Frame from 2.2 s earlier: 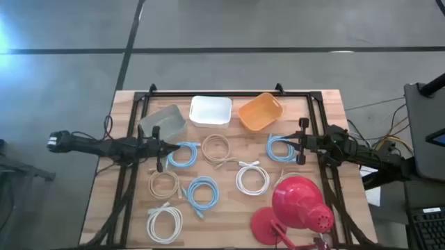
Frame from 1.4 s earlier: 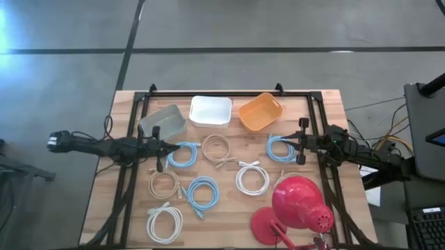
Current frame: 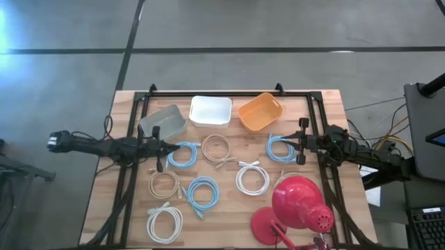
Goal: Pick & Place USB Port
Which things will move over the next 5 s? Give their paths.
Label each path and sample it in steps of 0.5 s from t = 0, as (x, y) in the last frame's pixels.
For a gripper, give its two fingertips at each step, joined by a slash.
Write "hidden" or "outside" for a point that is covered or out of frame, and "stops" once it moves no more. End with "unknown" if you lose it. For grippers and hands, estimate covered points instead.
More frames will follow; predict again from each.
robot's left gripper: (180, 148)/(180, 148) (180, 148)/(180, 148) (180, 148)/(180, 148) (180, 148)/(180, 148) (180, 148)/(180, 148) (180, 148)/(180, 148) (180, 148)/(180, 148) (179, 144)/(179, 144) (179, 143)/(179, 143) (177, 135)/(179, 140) (181, 135)/(183, 142)
robot's right gripper: (281, 140)/(281, 139) (281, 140)/(281, 139) (281, 140)/(281, 139) (281, 140)/(281, 139) (281, 140)/(281, 139) (281, 140)/(281, 139) (281, 138)/(281, 137) (281, 138)/(281, 137) (286, 122)/(287, 121) (288, 120)/(289, 119) (276, 122)/(277, 116)

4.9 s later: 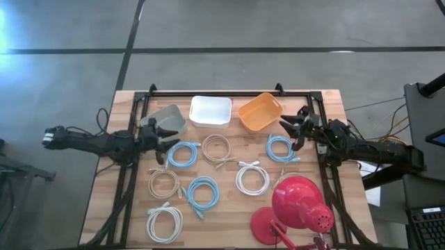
blue coiled cable: (183, 154) (183, 154) (183, 154) (188, 154) (188, 143) (175, 125) (166, 117) (164, 114) (165, 115) stops
beige coiled cable: (218, 151) (218, 151) (218, 151) (221, 151) (226, 152) stops
robot's left gripper: (180, 134)/(182, 141) (190, 152)/(192, 159) (189, 161)/(191, 167) (191, 164)/(191, 165) (196, 157)/(197, 159) (180, 136)/(181, 138) (166, 127)/(168, 129) (171, 123)/(172, 125) stops
robot's right gripper: (279, 121)/(280, 117) (257, 128)/(258, 123) (243, 129)/(244, 125) (239, 132)/(241, 128) stops

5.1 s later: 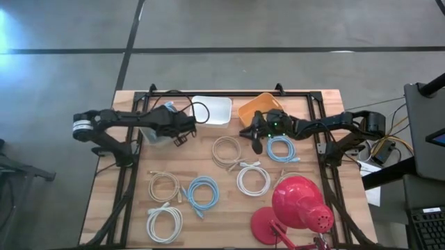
blue coiled cable: (202, 195) (202, 195) (202, 195) (202, 195) (204, 195) (205, 193) (201, 172) (189, 142) (175, 124) (165, 120) (162, 121)
robot's left gripper: (172, 122)/(175, 127) (200, 142)/(202, 148) (203, 168)/(204, 174) (203, 175)/(204, 183) (205, 179)/(205, 185) (205, 178)/(205, 179) (199, 157)/(199, 158) (178, 127)/(179, 128) (158, 115)/(159, 116) (150, 113)/(150, 114) (151, 118)/(152, 118)
robot's right gripper: (239, 135)/(239, 134) (237, 144)/(237, 140) (237, 148)/(237, 143) stops

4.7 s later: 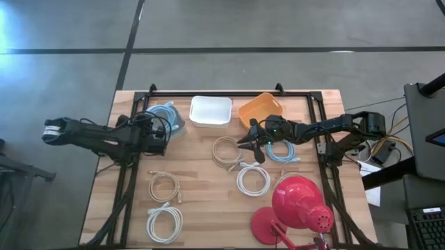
robot's left gripper: (148, 115)/(149, 115) (150, 119)/(151, 120) (149, 121)/(152, 121) (150, 117)/(157, 119) (156, 107)/(163, 109) (180, 115)/(186, 119) (198, 127)/(202, 133) stops
robot's right gripper: (237, 147)/(237, 144) (237, 147)/(237, 144) (237, 147)/(237, 143) (237, 148)/(237, 142) (237, 156)/(236, 150) (254, 151)/(256, 145) (264, 152)/(267, 148) (266, 152)/(269, 148) (271, 152)/(275, 149) (269, 150)/(273, 148) (266, 155)/(270, 152)

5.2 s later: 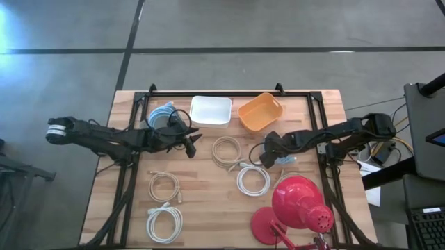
blue coiled cable: (280, 151) (277, 151) (274, 149) (262, 141) (246, 131) (235, 127) (235, 127) (235, 128) stops
robot's left gripper: (198, 128)/(202, 133) (198, 128)/(202, 133) (198, 128)/(202, 133) (198, 128)/(202, 133) (207, 134)/(210, 138) (223, 138)/(225, 143) (232, 136)/(234, 142) (232, 136)/(234, 142) (232, 137)/(234, 141) (233, 136)/(234, 139) (230, 136)/(231, 137)
robot's right gripper: (266, 155)/(270, 152) (265, 156)/(269, 153) (262, 157)/(265, 154) (259, 153)/(259, 153) (239, 140)/(239, 140) (233, 139)/(233, 139) (233, 139)/(233, 139) (233, 140)/(233, 140) (234, 141)/(234, 141) (235, 144)/(235, 142) (235, 147)/(237, 142)

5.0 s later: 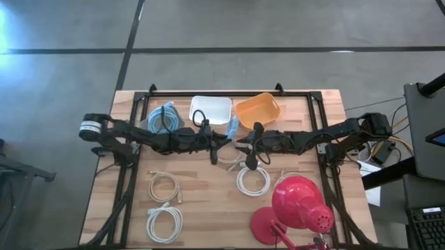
blue coiled cable: (232, 128) (195, 126) (183, 124) (172, 122) (170, 120) (170, 120) (167, 121) (165, 121) stops
robot's left gripper: (230, 136)/(231, 137) (194, 133)/(194, 134) (173, 136)/(174, 137) (172, 133)/(173, 135) (173, 125)/(174, 126) (171, 123)/(173, 124) (171, 129)/(172, 130) (169, 129)/(175, 133) (178, 122)/(185, 128) (193, 121)/(199, 129) (193, 123)/(199, 131)
robot's right gripper: (235, 147)/(237, 142) (236, 149)/(237, 144) (236, 149)/(237, 144) (236, 148)/(237, 144) (236, 148)/(237, 144) (236, 148)/(237, 144) (236, 148)/(237, 144) (236, 148)/(237, 144) (236, 149)/(237, 144) (234, 156)/(235, 150) (221, 166)/(222, 160)

